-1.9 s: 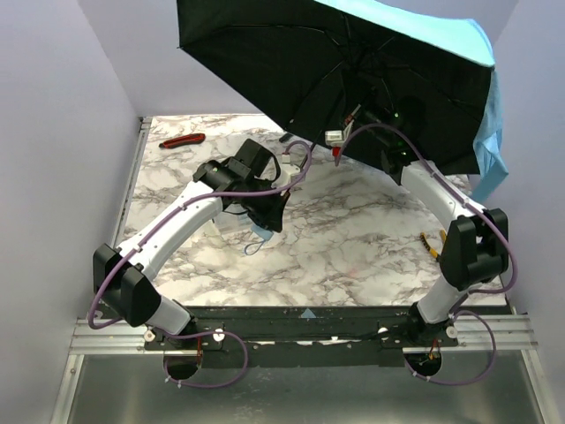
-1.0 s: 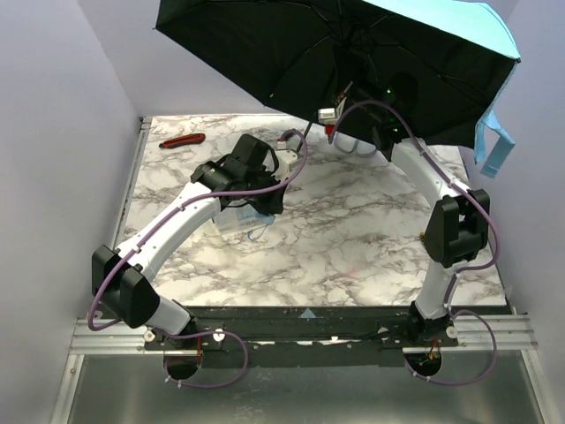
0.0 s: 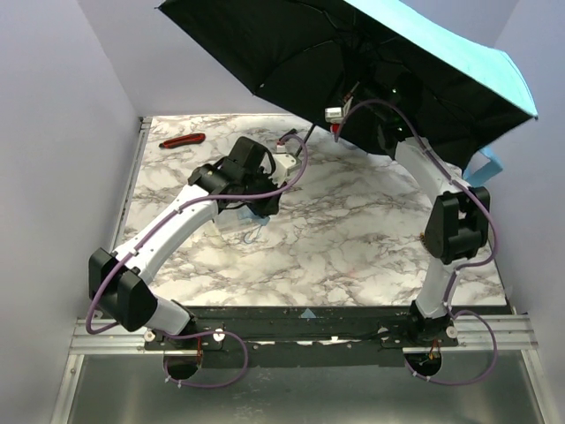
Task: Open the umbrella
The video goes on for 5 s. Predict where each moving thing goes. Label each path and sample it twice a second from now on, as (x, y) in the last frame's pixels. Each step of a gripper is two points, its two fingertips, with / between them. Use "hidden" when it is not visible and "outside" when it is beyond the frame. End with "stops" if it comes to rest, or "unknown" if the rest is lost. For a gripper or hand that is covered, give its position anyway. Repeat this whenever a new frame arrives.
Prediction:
light blue umbrella with black lining: (362, 62) (390, 73) (398, 86) (393, 81) (380, 71) (378, 78) (378, 81) (386, 100) (380, 106) stops
robot's left gripper: (277, 214)/(278, 215) (291, 216)/(292, 218) (298, 215)/(299, 215) (302, 196)/(303, 196) (301, 197)/(302, 197) (300, 200)/(301, 200) (299, 202)/(299, 202) (288, 212)/(288, 212) (282, 212)/(283, 213) (280, 216)/(281, 217) (279, 219)/(280, 219)
robot's right gripper: (344, 50)/(344, 46) (380, 64)/(380, 57) (372, 90)/(370, 78) (355, 122)/(356, 105) (361, 136)/(367, 115) (354, 125)/(382, 98) (347, 144)/(364, 113) (351, 122)/(354, 105) (359, 116)/(362, 103) (354, 124)/(355, 110) (349, 131)/(348, 118)

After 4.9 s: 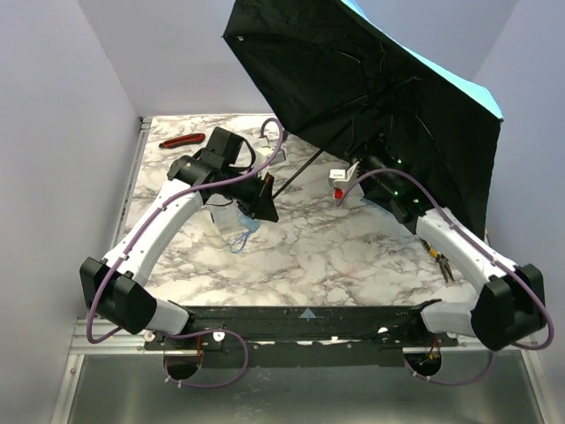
light blue umbrella with black lining: (378, 108) (378, 113) (374, 103) (373, 99) (383, 96) (372, 95) (365, 83) (368, 71) (369, 66) (368, 63) (364, 70)
robot's left gripper: (279, 218)/(280, 218) (276, 223)/(277, 224) (274, 216)/(275, 217) (273, 220)/(275, 223) (278, 217)/(282, 221) (276, 227)/(277, 227) (275, 214)/(276, 215) (277, 205)/(277, 205) (277, 203)/(277, 203) (277, 200)/(278, 200) (276, 208)/(276, 209)
robot's right gripper: (353, 130)/(352, 116) (355, 117)/(355, 110) (355, 98)/(355, 95) (359, 85)/(359, 83) (366, 86)/(366, 84) (360, 91)/(360, 89) (346, 72)/(347, 70) (349, 56)/(350, 54) (348, 56)/(349, 53) (346, 50)/(347, 47) (348, 62)/(349, 58)

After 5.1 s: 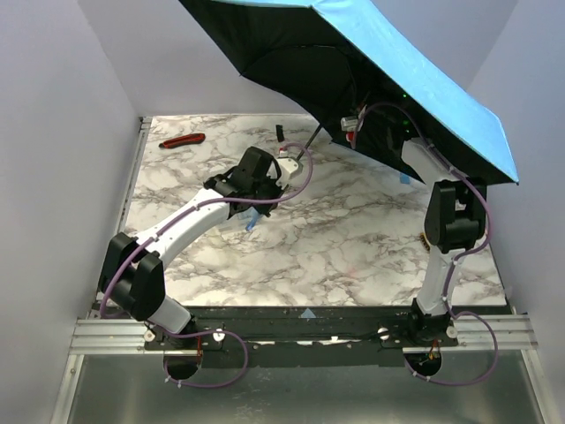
light blue umbrella with black lining: (364, 72) (401, 91) (400, 100) (391, 85) (381, 66) (370, 53) (354, 50) (369, 58) (395, 93) (400, 115) (381, 134)
robot's left gripper: (276, 212)/(276, 212) (284, 216)/(284, 216) (293, 230)/(294, 230) (305, 215)/(305, 215) (307, 214)/(307, 214) (314, 213)/(314, 213) (320, 211)/(320, 212) (287, 181)/(299, 199) (256, 184)/(276, 205) (249, 181)/(271, 202) (235, 179)/(258, 198)
robot's right gripper: (351, 62)/(352, 58) (380, 84)/(382, 74) (381, 114)/(380, 99) (355, 147)/(358, 128) (347, 146)/(372, 118) (323, 126)/(337, 121) (319, 102)/(320, 101) (334, 110)/(334, 111) (378, 128)/(379, 128) (391, 152)/(392, 152) (372, 157)/(399, 162)

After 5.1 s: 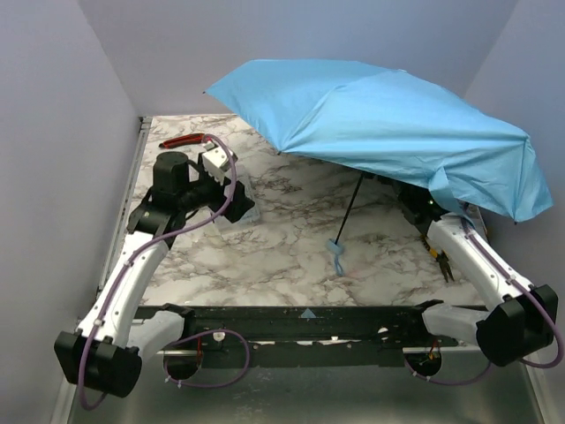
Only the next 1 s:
light blue umbrella with black lining: (378, 137) (358, 124) (358, 124)
robot's left gripper: (233, 182)/(256, 203) (217, 227)/(236, 256) (185, 219)/(215, 238)
robot's right gripper: (370, 159)/(397, 162) (355, 194)/(384, 190) (367, 212)/(397, 197)

